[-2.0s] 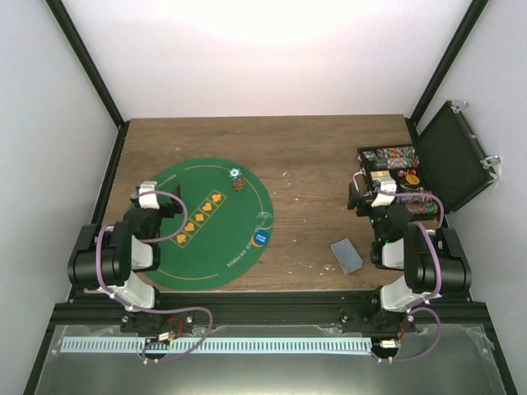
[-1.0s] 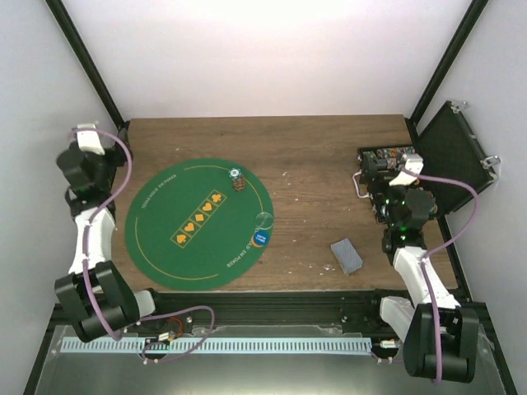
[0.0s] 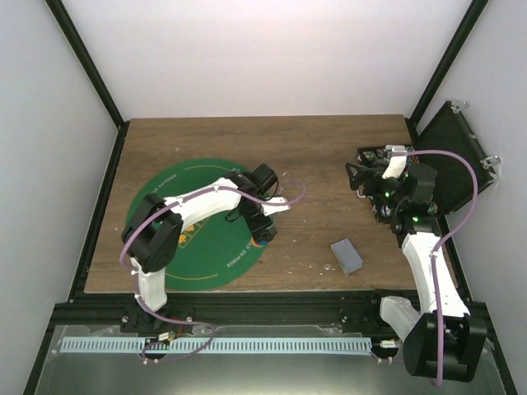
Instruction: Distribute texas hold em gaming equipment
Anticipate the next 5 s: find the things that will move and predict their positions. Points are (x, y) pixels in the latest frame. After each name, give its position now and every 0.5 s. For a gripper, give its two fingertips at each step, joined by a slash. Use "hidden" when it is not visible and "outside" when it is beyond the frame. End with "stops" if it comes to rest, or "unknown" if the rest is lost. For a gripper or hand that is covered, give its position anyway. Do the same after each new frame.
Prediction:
clear round dealer button: hidden hidden hidden hidden hidden (159, 200) (170, 199) (170, 200) hidden hidden hidden
left gripper: (259, 242)/(275, 235) (262, 236)/(280, 228) (262, 234)/(278, 226) (253, 230)/(269, 223) (207, 217)/(219, 209) (161, 204)/(170, 195) (171, 204)/(181, 195) (169, 195)/(178, 186) (171, 206)/(180, 194) stops
right gripper: (353, 188)/(347, 164) (351, 190)/(345, 166) (351, 191)/(343, 166) (350, 191)/(342, 167) (349, 192)/(339, 169) (348, 193)/(337, 170) (332, 196)/(319, 174) (268, 238)/(257, 227) (262, 247)/(251, 235) (260, 248)/(250, 235) (261, 242)/(250, 229)

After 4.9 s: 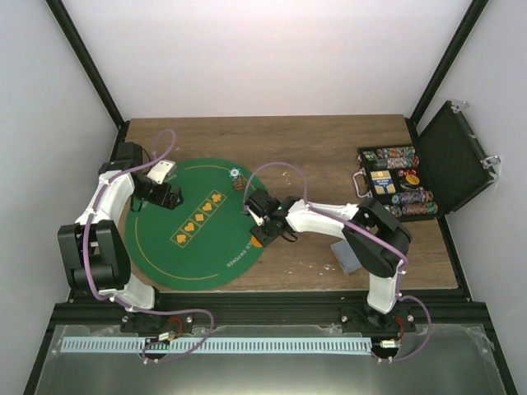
orange big blind button: (259, 239) (259, 239) (259, 239) (259, 239) (259, 239) (259, 239) (253, 239) (218, 249) (204, 259) (202, 265) (202, 266)
left gripper: (173, 209)/(183, 197) (171, 210)/(181, 197) (182, 215)/(195, 202) (208, 226)/(219, 213) (237, 240)/(245, 225) (259, 247)/(263, 233) (252, 247)/(255, 233) (217, 257)/(221, 242) (204, 264)/(209, 250) (199, 247)/(217, 239) (226, 202)/(242, 191)
right gripper: (262, 245)/(250, 232) (254, 222)/(245, 207) (256, 223)/(245, 207) (273, 220)/(263, 204) (293, 215)/(286, 200) (308, 211)/(301, 197) (308, 212)/(300, 197) (307, 212)/(300, 197) (307, 212)/(299, 197) (306, 209)/(297, 194) (300, 193)/(292, 179)

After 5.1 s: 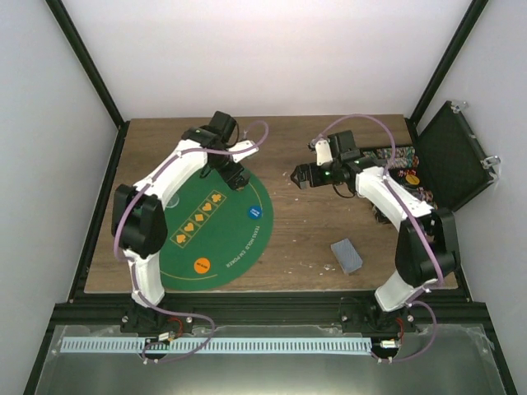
left gripper: (235, 189)/(249, 177) (235, 190)/(248, 180) (232, 185)/(245, 175) (230, 181)/(243, 173) (233, 189)/(247, 182) (242, 217)/(257, 212) (250, 241)/(266, 238) (251, 240)/(269, 237) (255, 234)/(274, 230) (245, 201)/(264, 196) (240, 190)/(256, 182)
right gripper: (299, 188)/(291, 174) (297, 190)/(289, 178) (296, 190)/(288, 178) (296, 190)/(289, 179) (299, 189)/(292, 177) (307, 184)/(299, 172) (314, 181)/(306, 169) (314, 182)/(306, 170) (317, 181)/(309, 168) (332, 173)/(326, 159) (329, 175)/(322, 162)

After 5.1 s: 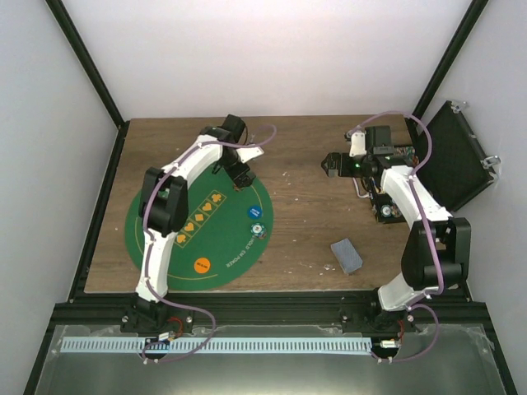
dark red poker chip: (239, 186) hidden hidden hidden hidden (232, 209) (232, 209) (232, 209) (232, 208) (231, 208) hidden
left gripper: (239, 188)/(254, 179) (235, 191)/(249, 184) (231, 196)/(244, 190) (218, 222)/(232, 218) (207, 251)/(223, 248) (206, 268)/(223, 265) (210, 265)/(227, 260) (218, 243)/(234, 236) (226, 222)/(240, 213) (229, 211)/(243, 202) (227, 213)/(240, 205)

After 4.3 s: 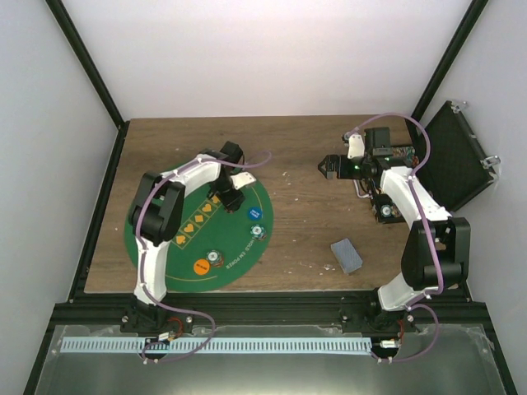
dark red poker chip: (231, 208) hidden hidden hidden hidden (242, 221) (241, 233) hidden hidden hidden (244, 250)
left gripper: (230, 211)/(244, 201) (228, 213)/(241, 204) (226, 215)/(238, 206) (225, 214)/(238, 207) (225, 213)/(237, 207) (224, 214)/(236, 209) (221, 225)/(236, 220) (221, 237)/(239, 232) (226, 244)/(244, 239) (231, 250)/(246, 242) (233, 254)/(245, 246)
right gripper: (326, 179)/(319, 165) (326, 179)/(319, 166) (326, 179)/(319, 166) (326, 179)/(319, 167) (326, 179)/(319, 167) (326, 180)/(318, 167) (325, 181)/(316, 169) (311, 211)/(303, 200) (294, 259)/(288, 249) (291, 265)/(287, 255) (289, 264)/(284, 254)

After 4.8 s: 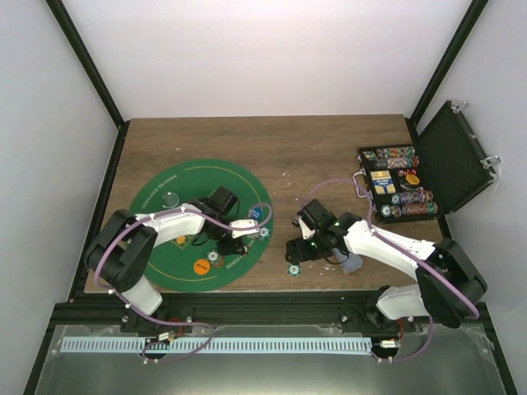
teal and white poker chip: (294, 269) hidden hidden hidden hidden (273, 249) stops
left gripper: (236, 255)/(247, 246) (228, 252)/(242, 245) (221, 250)/(237, 243) (214, 247)/(232, 242) (214, 247)/(231, 242) (219, 245)/(235, 239) (229, 244)/(245, 237) (235, 242)/(251, 236) (226, 238)/(243, 232) (219, 236)/(237, 231) (219, 237)/(236, 231)
right gripper: (291, 264)/(287, 255) (285, 264)/(278, 253) (278, 264)/(270, 251) (271, 263)/(262, 249) (275, 259)/(267, 245) (282, 241)/(275, 228) (275, 235)/(269, 222) (273, 233)/(267, 221) (297, 234)/(287, 219) (315, 242)/(302, 225) (324, 255)/(310, 239)

